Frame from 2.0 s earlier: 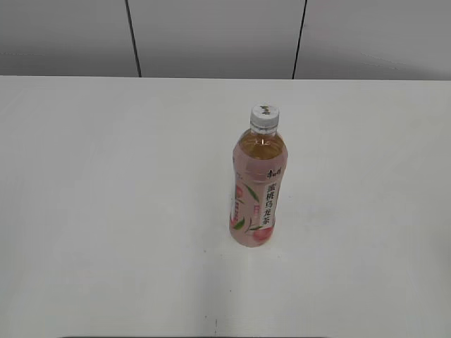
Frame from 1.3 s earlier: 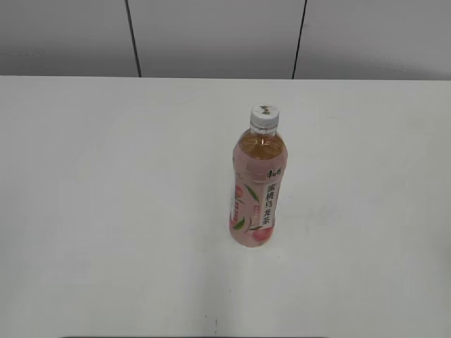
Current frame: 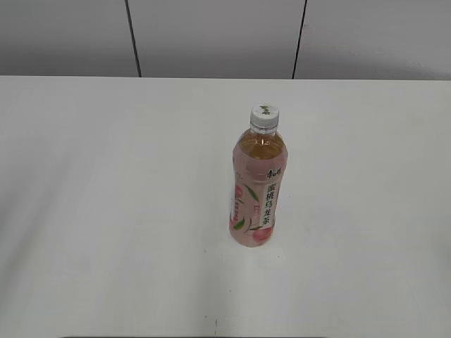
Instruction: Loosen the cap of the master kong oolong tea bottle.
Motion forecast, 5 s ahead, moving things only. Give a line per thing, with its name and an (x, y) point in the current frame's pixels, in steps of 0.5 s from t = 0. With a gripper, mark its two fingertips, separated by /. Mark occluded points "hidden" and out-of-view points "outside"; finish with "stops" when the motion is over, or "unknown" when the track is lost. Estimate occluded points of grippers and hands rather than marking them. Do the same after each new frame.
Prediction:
robot's left gripper: outside outside (27, 139)/(56, 156) (79, 157)/(109, 171) (81, 148)/(112, 163) (94, 133)/(123, 148) (141, 177)/(166, 199) (189, 216)/(209, 243) (215, 181)/(239, 209) (233, 169)/(257, 197) (253, 162)/(276, 188)

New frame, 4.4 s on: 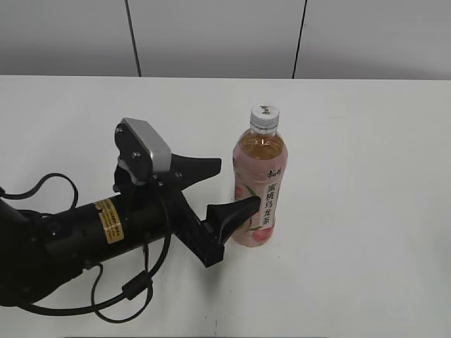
pink oolong tea bottle: (257, 183) (257, 183) (257, 183) (258, 183) (296, 206) (323, 209) (341, 191) (344, 216) (345, 233) stops
white bottle cap: (265, 115) (265, 115) (265, 115) (265, 115) (312, 139) (343, 140) (361, 121) (364, 150) (366, 171) stops
robot's left gripper: (227, 169)/(252, 197) (246, 165)/(270, 191) (258, 155)/(281, 180) (262, 160)/(280, 181) (284, 168)/(300, 197) (326, 184)/(349, 216) (347, 174)/(370, 205) (348, 211)/(369, 243) (350, 212)/(371, 244) stops

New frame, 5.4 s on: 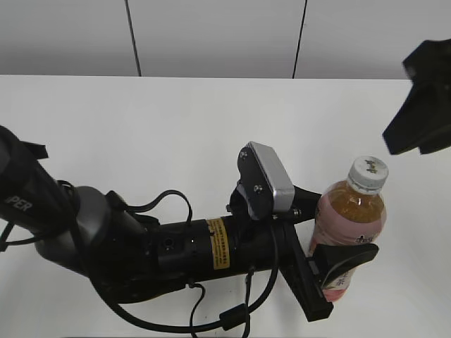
robot's right gripper: (392, 140)/(415, 140) (365, 164)/(390, 163) (357, 165)/(393, 163) (351, 83)/(388, 85) (304, 116)/(342, 105) (340, 155)/(378, 140) (354, 144)/(393, 137) (350, 179)/(389, 172) (343, 186)/(381, 178) (349, 166)/(375, 160) (351, 167)/(372, 159)

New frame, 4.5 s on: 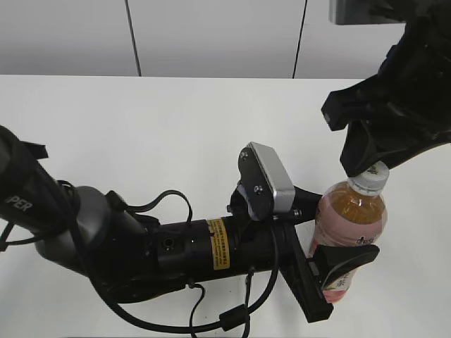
robot's right gripper: (349, 166)/(375, 160) (350, 167)/(373, 159) (361, 176)/(357, 152) (363, 178)/(354, 151) (354, 184)/(349, 134) (327, 88)/(382, 87) (335, 143)/(390, 143) (341, 167)/(392, 166) (346, 167)/(386, 167) (342, 169)/(382, 169) (350, 170)/(378, 169)

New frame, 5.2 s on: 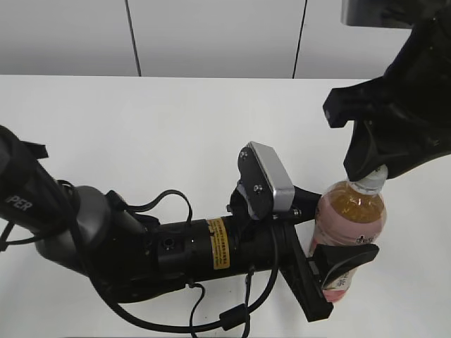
robot's right gripper: (351, 172)/(377, 169) (360, 180)/(367, 160) (367, 182)/(361, 158) (367, 182)/(361, 158) (360, 197)/(357, 148) (325, 103)/(379, 97) (342, 146)/(400, 144) (340, 163)/(395, 161) (342, 166)/(387, 165) (344, 168)/(379, 167) (353, 173)/(373, 162)

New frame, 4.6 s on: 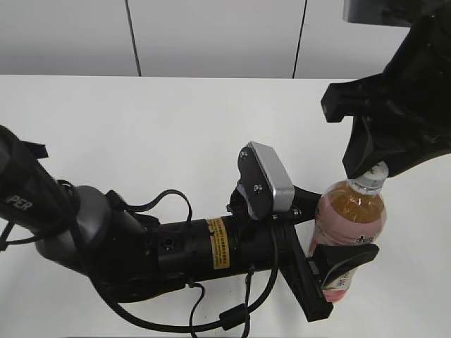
white bottle cap: (369, 171) (369, 165) (369, 159) (372, 160) (388, 190) (403, 220) (387, 235) (387, 239) (386, 243) stops
robot's right gripper: (350, 168)/(377, 167) (357, 177)/(368, 159) (368, 180)/(357, 155) (371, 162)/(361, 136) outside (436, 217)/outside (372, 231)/(390, 230) (379, 239)/(396, 237) (372, 243)/(407, 238) (391, 209)/(430, 204) (402, 209)/(442, 203)

